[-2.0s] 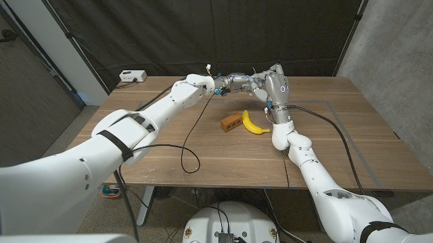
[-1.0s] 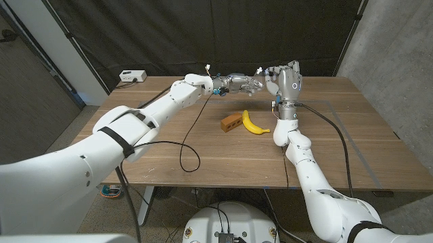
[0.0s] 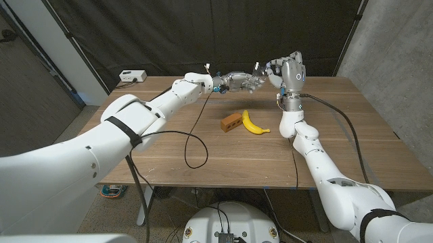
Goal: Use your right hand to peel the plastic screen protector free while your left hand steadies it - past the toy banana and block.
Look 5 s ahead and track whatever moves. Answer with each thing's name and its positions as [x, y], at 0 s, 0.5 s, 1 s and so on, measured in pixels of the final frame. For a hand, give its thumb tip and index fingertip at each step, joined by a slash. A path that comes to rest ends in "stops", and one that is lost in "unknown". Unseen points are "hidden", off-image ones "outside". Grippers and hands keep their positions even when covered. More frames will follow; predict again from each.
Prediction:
right robot hand: [268, 68]/[267, 64] [262, 66]/[260, 62] [267, 64]/[265, 60] [285, 63]/[284, 58] [282, 68]/[279, 64] [277, 70]/[273, 67] [273, 72]/[269, 70] stops

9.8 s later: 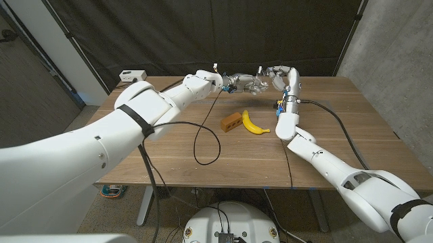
right robot hand: [271, 74]/[266, 71] [270, 74]/[265, 71] [265, 78]/[262, 72] [260, 81]/[258, 74] [259, 82]/[257, 75] [262, 80]/[260, 74] [265, 79]/[264, 73] [268, 81]/[267, 74] [271, 82]/[271, 75] [270, 82]/[270, 76] [267, 83]/[267, 76]

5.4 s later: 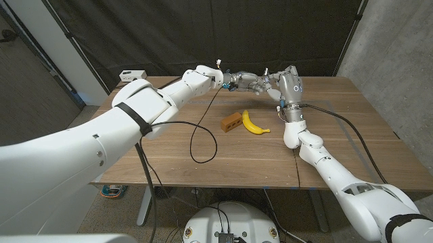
right robot hand: [267, 84]/[267, 77] [269, 82]/[268, 75] [269, 84]/[268, 77] [268, 87]/[268, 79] [267, 85]/[266, 77] [269, 79]/[268, 72] [271, 75]/[271, 69] [268, 76]/[265, 70] [277, 73]/[275, 68] [281, 74]/[278, 70] [280, 75]/[274, 73]

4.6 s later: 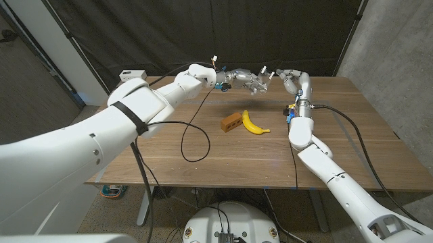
right robot hand: [281, 75]/[277, 71] [279, 75]/[273, 73] [279, 76]/[273, 73] [277, 75]/[272, 72] [275, 75]/[270, 72] [274, 75]/[269, 72] [271, 76]/[267, 71] [267, 78]/[264, 71] [264, 80]/[262, 72] [260, 82]/[261, 74] [260, 82]/[260, 74]

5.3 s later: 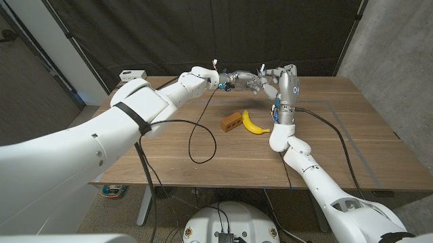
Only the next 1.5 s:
robot's left hand: [265, 85] [266, 83] [265, 84] [254, 86]

